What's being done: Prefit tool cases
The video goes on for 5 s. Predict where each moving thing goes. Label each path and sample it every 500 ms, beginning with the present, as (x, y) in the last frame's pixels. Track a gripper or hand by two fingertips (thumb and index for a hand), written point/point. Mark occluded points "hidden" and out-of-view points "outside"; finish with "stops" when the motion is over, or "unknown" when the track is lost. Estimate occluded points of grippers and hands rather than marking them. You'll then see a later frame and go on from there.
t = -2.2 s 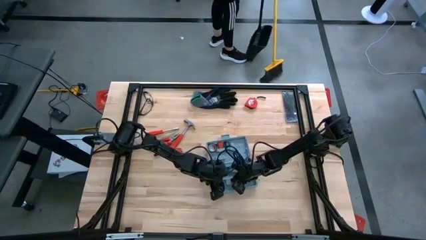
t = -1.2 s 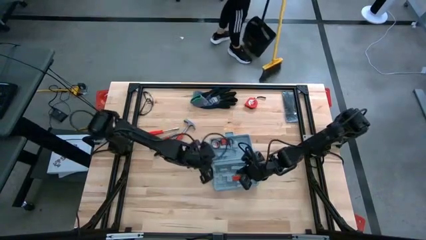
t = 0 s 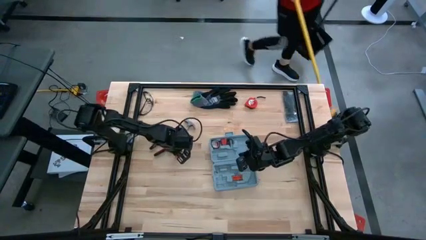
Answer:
small red tool holder: hidden hidden hidden (189, 158) (190, 162) (190, 166) stops
yellow broom: (315, 61) (342, 104) (366, 148) (395, 188) (413, 203) hidden hidden hidden hidden hidden hidden
black long-handled dustpan: (315, 36) (355, 65) (393, 105) (408, 149) (414, 181) hidden hidden hidden hidden hidden hidden
human hand on the left: outside (333, 26)/(329, 30) (370, 70)/(364, 74) (405, 108)/(399, 112) outside outside outside outside outside outside outside
robot's left gripper: (179, 148)/(179, 148) (187, 154)/(187, 154) (189, 159)/(189, 159) (186, 156)/(186, 156) (193, 162)/(193, 162) (193, 162)/(193, 162) (190, 165)/(189, 168) (193, 161)/(189, 170) (194, 165)/(190, 173) stops

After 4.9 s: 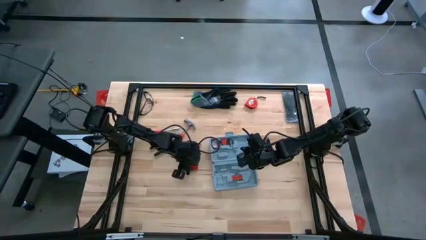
robot's left gripper: (193, 166)/(191, 170) (193, 164)/(192, 170) (196, 160)/(195, 169) (198, 158)/(196, 168) (199, 159)/(198, 167) (198, 160)/(198, 166) (198, 160)/(198, 166) (197, 159)/(197, 167) stops

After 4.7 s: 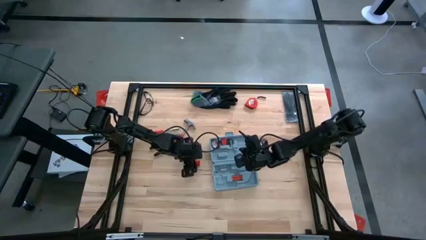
small red tool holder: (194, 163) (195, 161) (198, 163) (201, 165) (212, 169) hidden hidden hidden hidden hidden (219, 179)
robot's left gripper: (196, 158)/(196, 166) (194, 161)/(194, 164) (193, 162)/(194, 165) (204, 164)/(204, 167) (216, 167)/(216, 170) (223, 175)/(224, 178) (221, 174)/(221, 177) (219, 177)/(219, 180) (223, 177)/(223, 180) (221, 176)/(222, 179) (218, 177)/(218, 180)
robot's right gripper: (240, 149)/(240, 149) (240, 149)/(240, 149) (240, 150)/(240, 150) (239, 151)/(239, 151) (245, 146)/(245, 146) (255, 146)/(255, 146) (264, 138)/(264, 138) (269, 139)/(269, 139) (264, 138)/(264, 138) stops

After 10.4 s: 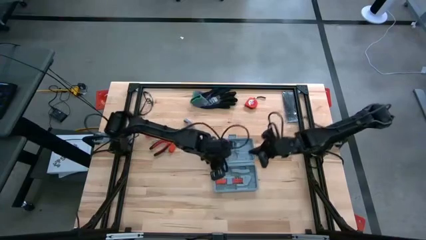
robot's left gripper: (223, 164)/(223, 165) (216, 181)/(216, 181) (218, 181)/(218, 181) (219, 182)/(219, 182) (218, 184)/(218, 184) (218, 184)/(218, 184) (218, 182)/(218, 182) (217, 184)/(217, 184) (218, 185)/(218, 185) (218, 177)/(218, 177) (218, 178)/(218, 178)
robot's right gripper: (249, 152)/(249, 152) (232, 177)/(232, 177) (223, 179)/(223, 179) stops

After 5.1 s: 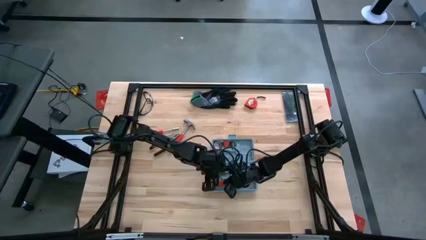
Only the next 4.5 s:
blue plastic tool case: (234, 165) (234, 165) (234, 163) (238, 166) (245, 171) (246, 172) (247, 173) stops
small red tool holder: (219, 183) (219, 183) hidden hidden hidden hidden (225, 176) stops
robot's left gripper: (219, 177)/(219, 177) (217, 190)/(217, 190) (216, 186)/(216, 186) (216, 178)/(216, 178) (218, 174)/(218, 174) (219, 171)/(219, 171) (218, 174)/(218, 174) (218, 171)/(218, 171) (212, 173)/(212, 173) (215, 180)/(215, 180)
robot's right gripper: (225, 182)/(225, 182) (225, 181)/(225, 181) (225, 179)/(225, 179) (225, 179)/(225, 179) (225, 180)/(225, 180) (225, 178)/(225, 178) (225, 179)/(225, 179) (228, 180)/(228, 180) (245, 183)/(245, 183) (263, 190)/(263, 190)

